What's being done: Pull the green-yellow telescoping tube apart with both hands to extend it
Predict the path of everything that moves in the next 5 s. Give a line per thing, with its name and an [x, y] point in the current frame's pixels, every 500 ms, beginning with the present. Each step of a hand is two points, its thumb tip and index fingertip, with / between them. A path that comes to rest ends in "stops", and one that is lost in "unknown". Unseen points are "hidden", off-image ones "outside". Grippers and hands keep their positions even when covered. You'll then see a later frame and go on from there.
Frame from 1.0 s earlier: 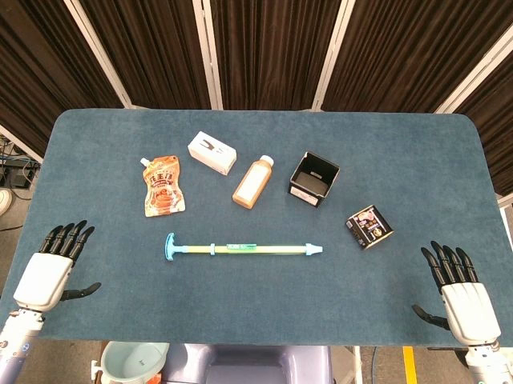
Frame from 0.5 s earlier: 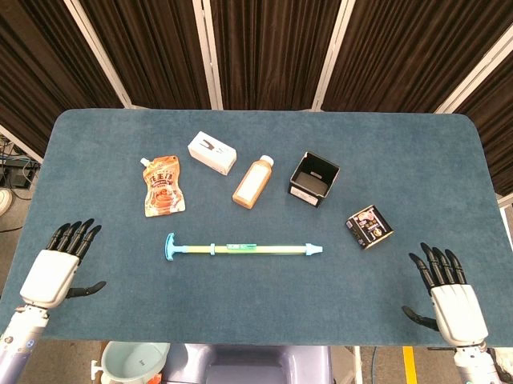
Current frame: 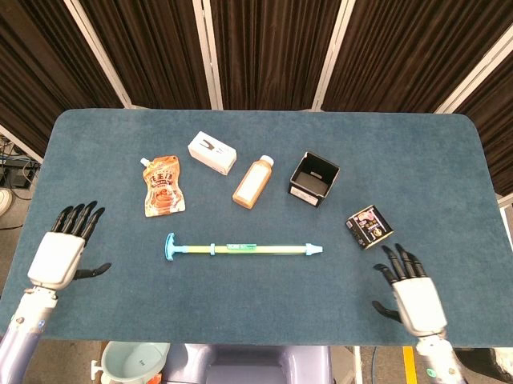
left hand: [111, 265]/[104, 208] [131, 260]/[135, 206] [148, 265]/[156, 212] [141, 266]/[147, 212] [133, 257]/[137, 203] [130, 253]/[133, 199] [129, 251]/[132, 198] [130, 249]/[134, 201] [135, 249]/[139, 207] [170, 244]/[173, 214] [195, 252]/[199, 225]
right hand: [373, 302]/[374, 266] [333, 289]/[333, 264] [322, 273]/[325, 250] [309, 265]/[311, 244] [300, 262]/[301, 240] [296, 260]/[297, 238] [295, 259]/[296, 238] [296, 259]/[298, 241] stops

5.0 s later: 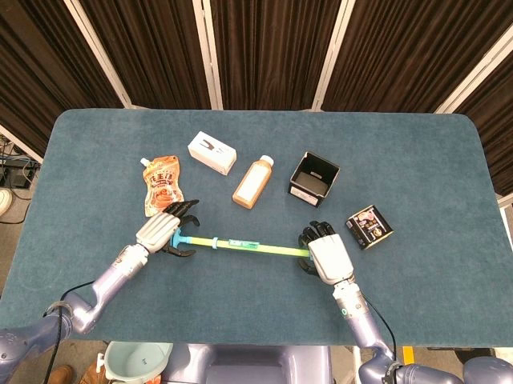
green-yellow telescoping tube: [248, 246] [255, 241] [257, 241] [260, 237] [266, 231] [272, 228] [278, 221] [282, 213] [277, 219] [264, 232] [258, 239]
left hand: [195, 252]/[199, 225] [191, 246]/[199, 228] [185, 246]/[191, 237] [185, 248]/[189, 240] [177, 249]/[180, 242] [165, 254]/[168, 246] [152, 258]/[155, 249] [143, 258]/[146, 249] [143, 252]/[147, 242] [143, 250]/[149, 233] [151, 252]/[156, 217]
right hand: [299, 259]/[301, 243] [307, 253]/[309, 239] [310, 249]/[314, 235] [319, 241]/[323, 227] [333, 228]/[337, 214] [353, 221]/[359, 205] [377, 207]/[384, 189] [390, 197]/[398, 180] [386, 214]/[394, 196] [363, 246]/[369, 230] [354, 264]/[357, 215]

